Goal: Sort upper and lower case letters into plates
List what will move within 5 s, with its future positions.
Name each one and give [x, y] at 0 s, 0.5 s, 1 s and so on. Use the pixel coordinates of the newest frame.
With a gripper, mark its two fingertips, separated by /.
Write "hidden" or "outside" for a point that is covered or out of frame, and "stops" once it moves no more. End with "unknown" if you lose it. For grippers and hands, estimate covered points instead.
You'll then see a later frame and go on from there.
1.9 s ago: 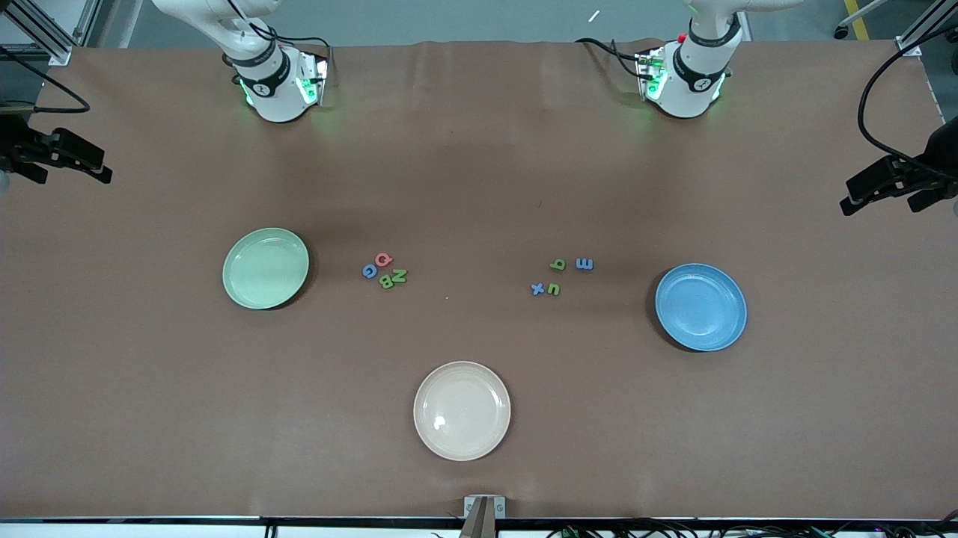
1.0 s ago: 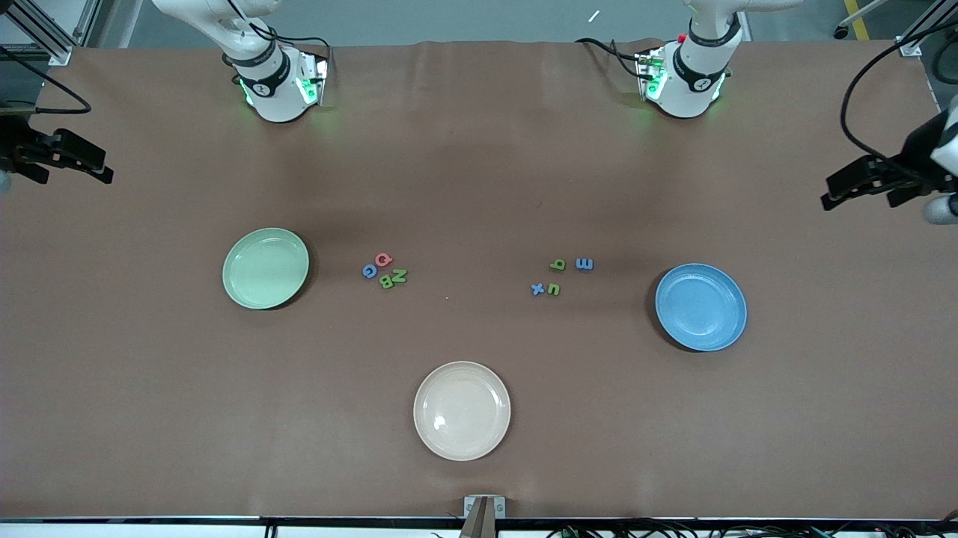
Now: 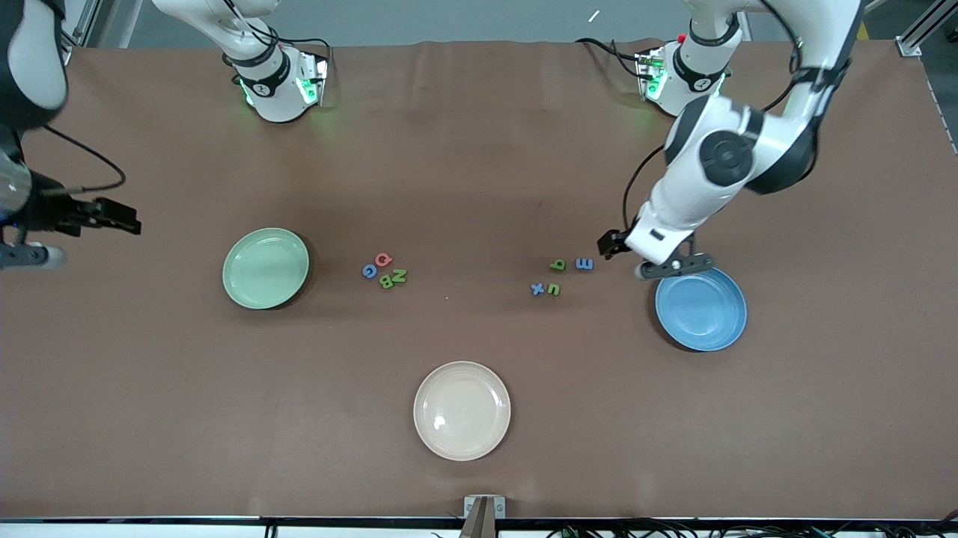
robot's left gripper: [607, 257]/[650, 251] [577, 279]/[616, 273] [566, 276]/[602, 272] [572, 265]/[603, 263] [577, 265]/[594, 263] [595, 272]/[611, 271] [670, 279]/[688, 280] [705, 272]/[723, 276] [707, 277]/[724, 282] [706, 281]/[723, 286] [702, 286]/[730, 294]
robot's right gripper: [83, 231]/[138, 229] [147, 244]/[198, 249] [259, 251]/[297, 267] [312, 249]/[341, 269] [336, 261]/[359, 281] [350, 264]/[370, 282] [355, 266]/[372, 282] [363, 267]/[377, 281] [362, 269]/[371, 277] [292, 272]/[303, 279] [264, 258]/[276, 264]

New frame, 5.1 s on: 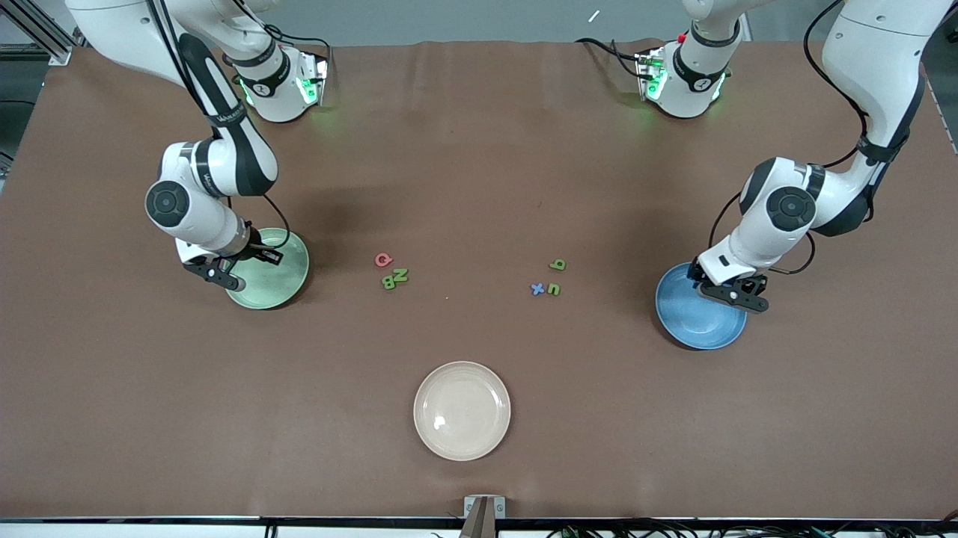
red letter Q: [383, 260] [383, 260] [383, 260] [383, 260] hidden hidden hidden [380, 260] [379, 259] hidden [249, 271]
robot's left gripper: [698, 286]/[730, 296] [671, 283]/[712, 296] [612, 279]/[655, 284] [548, 267]/[587, 268] [544, 264]/[576, 265] [543, 268]/[571, 269] [544, 267]/[569, 268] [546, 267]/[567, 268] [548, 266]/[565, 267] [552, 269]/[567, 269] [596, 283]/[613, 283]
robot's right gripper: [266, 256]/[278, 261] [265, 250]/[277, 255] [255, 246]/[286, 258] [298, 247]/[330, 266] [355, 246]/[383, 267] [361, 245]/[387, 266] [368, 247]/[389, 263] [376, 252]/[387, 260] [356, 253]/[367, 260] [271, 265]/[284, 270] [241, 267]/[254, 270]

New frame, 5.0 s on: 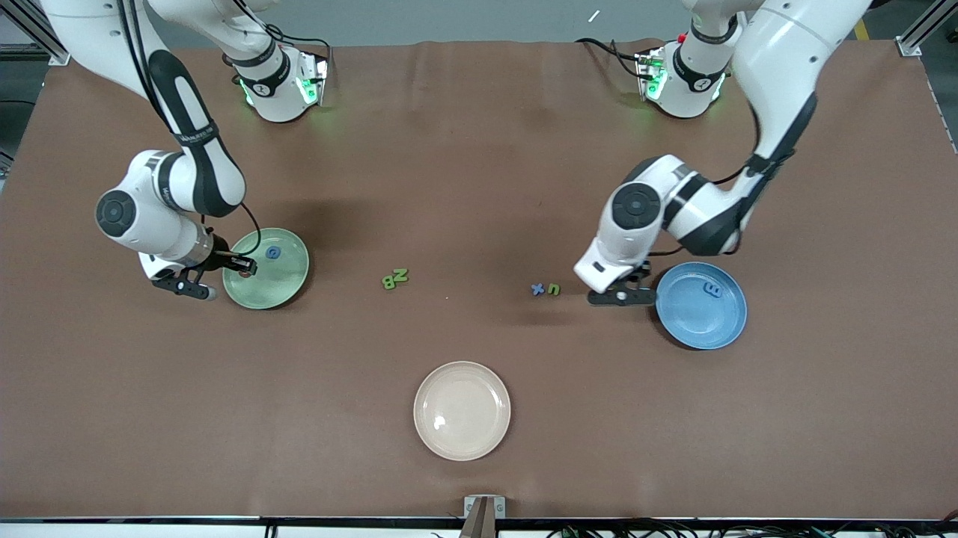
robot's left gripper: [598, 284]/[614, 283] [668, 293]/[685, 294] [692, 311]/[708, 313] [697, 316]/[714, 319] [695, 318]/[719, 321] [676, 318]/[718, 324] [607, 308]/[650, 313] [558, 296]/[599, 303] [551, 290]/[587, 297] [550, 288]/[582, 295] [545, 285]/[576, 291]
robot's right gripper: [241, 267]/[254, 270] [245, 268]/[258, 270] [235, 261]/[269, 269] [294, 253]/[328, 269] [348, 263]/[378, 285] [367, 275]/[393, 298] [375, 276]/[398, 296] [382, 281]/[396, 292] [381, 279]/[392, 288] [331, 274]/[345, 282] [274, 268]/[288, 273]

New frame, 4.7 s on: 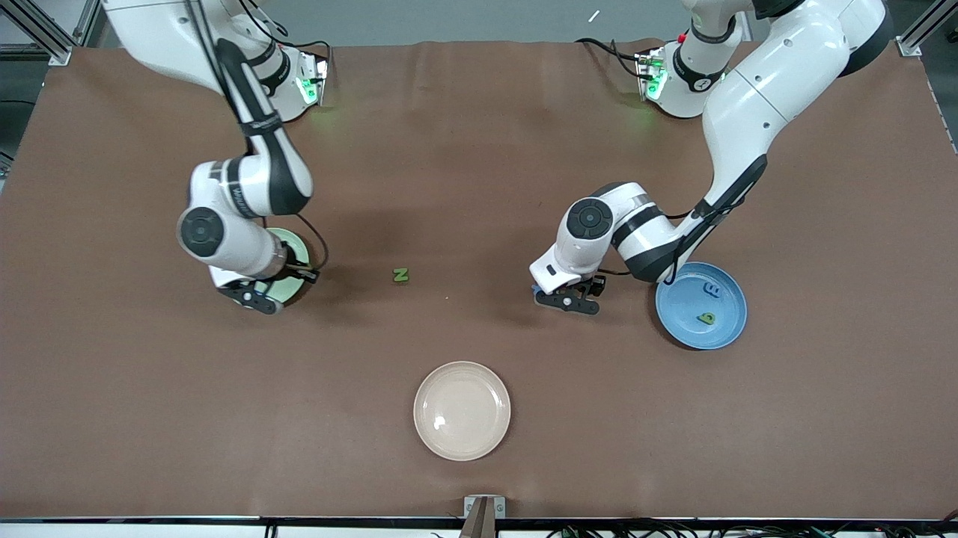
robot's left gripper: [549, 288]/[581, 295] [544, 284]/[575, 291] [548, 286]/[574, 291] [551, 289]/[568, 293] [554, 291]/[565, 293] [578, 305]/[589, 307] [643, 288]/[654, 291] [681, 280]/[692, 283] [683, 281]/[694, 285] [686, 281]/[697, 284] [678, 280]/[705, 289]
robot's right gripper: [300, 270]/[314, 276] [269, 269]/[282, 273] [275, 264]/[288, 268] [280, 262]/[293, 266] [267, 255]/[301, 264] [307, 254]/[343, 267] [360, 262]/[393, 277] [379, 267]/[405, 283] [387, 268]/[409, 282] stops

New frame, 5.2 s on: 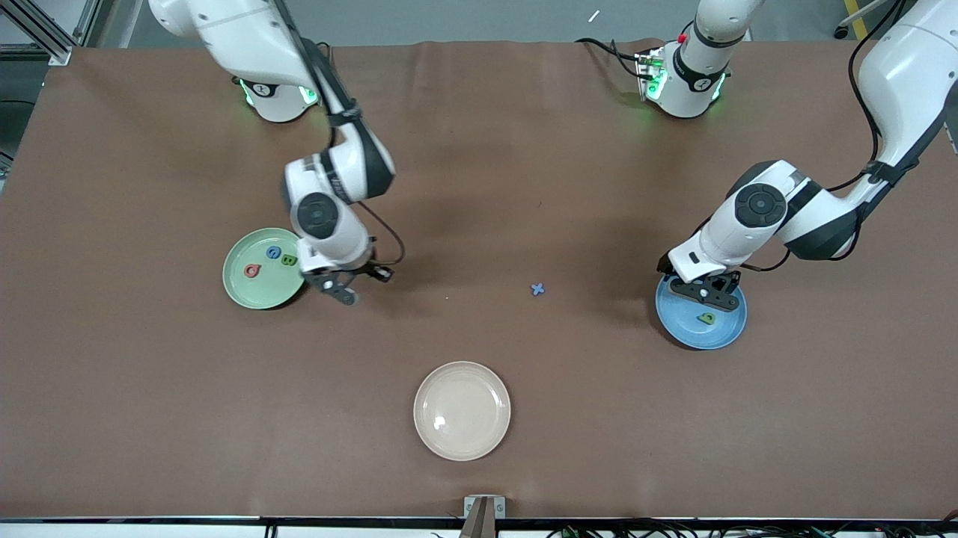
robot's left gripper: [668, 279]/[707, 291] [604, 272]/[647, 277] [537, 283]/[577, 273] [523, 298]/[559, 285] [526, 301]/[553, 291] [526, 297]/[549, 289] [532, 295]/[543, 291] [559, 300]/[570, 297] [639, 303]/[651, 303] [679, 306]/[691, 307] [682, 307]/[693, 309]
robot's right gripper: [367, 267]/[381, 276] [278, 275]/[295, 280] [252, 278]/[268, 282] [263, 276]/[279, 279] [254, 270]/[287, 277] [238, 261]/[277, 267] [161, 252]/[212, 254] [69, 254]/[124, 256] [46, 251]/[102, 253] [49, 242]/[106, 242] [54, 233]/[110, 232]

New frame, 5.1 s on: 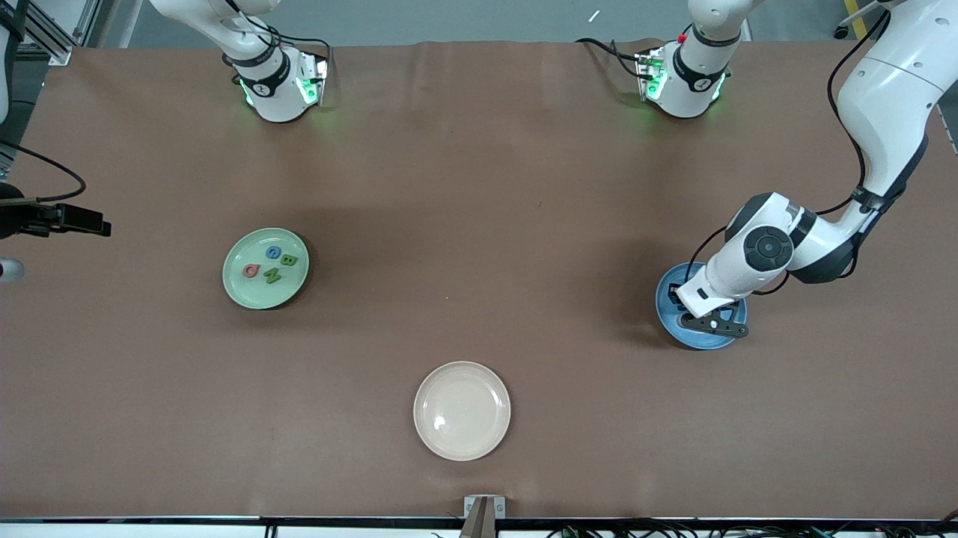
robot's left gripper: [681, 307]/[693, 309] [682, 308]/[695, 311] [682, 313]/[723, 320] [720, 306]/[767, 309] [737, 312]/[786, 313] [747, 318]/[795, 317] [749, 321]/[797, 318] [758, 325]/[806, 319] [791, 298]/[843, 292] [839, 257]/[894, 250] [847, 237]/[904, 231]
robot's right gripper: [52, 231]/[108, 230] [50, 220]/[107, 217] [52, 205]/[108, 201] [50, 191]/[107, 187] [56, 175]/[113, 170] [54, 171]/[112, 165] [58, 171]/[116, 168] stops

